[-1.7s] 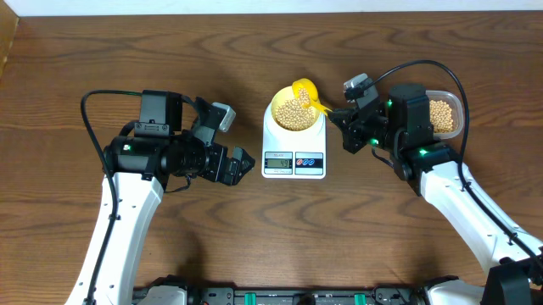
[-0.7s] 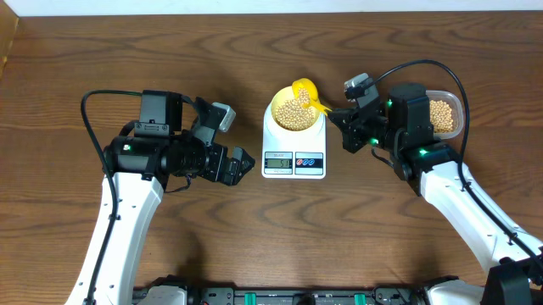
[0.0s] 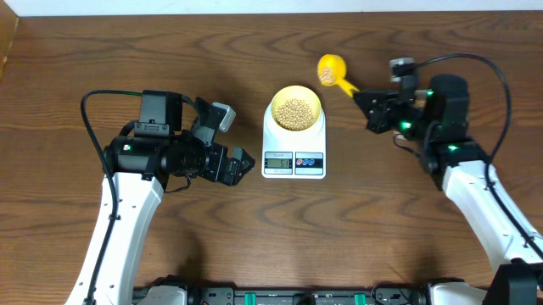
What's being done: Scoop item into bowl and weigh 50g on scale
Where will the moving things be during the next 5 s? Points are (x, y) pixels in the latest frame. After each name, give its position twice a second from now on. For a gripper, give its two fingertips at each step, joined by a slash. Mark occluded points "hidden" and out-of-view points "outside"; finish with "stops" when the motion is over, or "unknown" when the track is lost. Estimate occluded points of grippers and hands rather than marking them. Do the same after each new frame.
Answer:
yellow measuring scoop: (337, 75) (378, 85) (419, 94) (444, 111) (443, 125) stops
robot's right gripper: (357, 94)/(357, 94) (400, 91)/(400, 91) (452, 106)/(452, 106) (459, 132)/(459, 132) (450, 130)/(460, 140) (451, 109)/(471, 130) (380, 64)/(404, 73) (385, 82)/(426, 91) (430, 127)/(468, 148) (438, 145)/(460, 163) (432, 144)/(445, 157)

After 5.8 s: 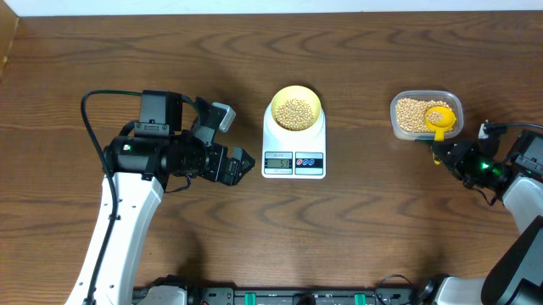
yellow measuring scoop: (440, 126) (440, 126) (441, 126) (443, 110) (450, 117) (457, 125) (455, 122) hidden hidden (397, 52) (342, 53)
robot's right gripper: (434, 144)/(437, 149) (436, 142)/(437, 144) (434, 142)/(434, 142) (436, 130)/(436, 130) (436, 132)/(436, 132) (448, 145)/(448, 145) (447, 143)/(447, 143) (448, 133)/(448, 133) (443, 120)/(443, 120) (391, 76)/(391, 76) (346, 82)/(346, 82)

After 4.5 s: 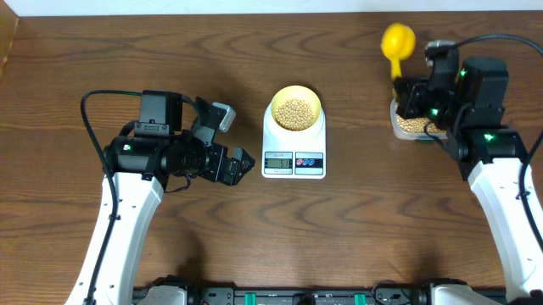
yellow measuring scoop: (397, 52) (342, 53) (303, 69) (304, 86) (301, 94) (301, 98) (300, 103) (300, 103) (300, 105) (297, 107) (293, 108)
robot's right gripper: (391, 76)/(391, 76) (346, 82)/(346, 82) (316, 90)/(316, 90) (321, 103)/(321, 103) (317, 114)/(317, 114) (319, 115)/(319, 115) (317, 118)/(317, 118) (317, 119)/(317, 119) (319, 121)/(319, 121) (316, 126)/(316, 126) (312, 125)/(312, 125)

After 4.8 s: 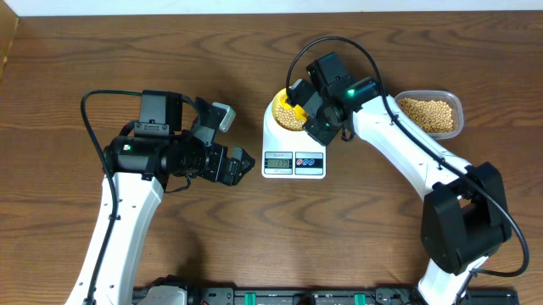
yellow measuring scoop: (295, 107) (290, 109) (297, 102) (307, 88) (332, 87) (374, 82) (417, 76) (397, 76) (343, 80) (311, 83) (312, 83)
robot's right gripper: (315, 125)/(315, 125) (308, 123)/(308, 123) (315, 119)/(315, 119) (324, 107)/(324, 107) (341, 107)/(341, 107) (388, 107)/(388, 107) (427, 99)/(427, 99) (408, 93)/(408, 93) (338, 100)/(338, 100) (327, 105)/(327, 105) (329, 104)/(329, 104)

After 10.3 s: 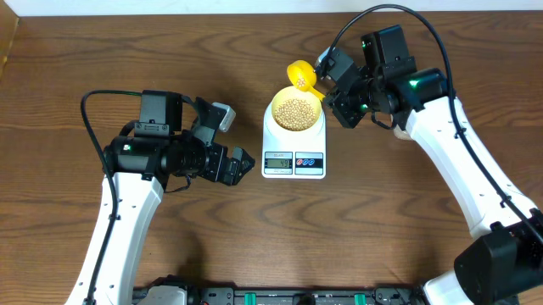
yellow measuring scoop: (307, 81) (310, 80) (309, 79) (309, 78) (310, 77) (311, 77) (310, 78) (311, 78) (316, 77) (335, 74) (364, 59)
robot's right gripper: (327, 100)/(327, 100) (329, 99)/(329, 99) (328, 98)/(328, 98) (330, 97)/(330, 97) (330, 96)/(330, 96) (331, 95)/(331, 95) (330, 96)/(330, 96) (327, 98)/(327, 98) (330, 98)/(330, 98) (353, 93)/(353, 93) (376, 83)/(376, 83)

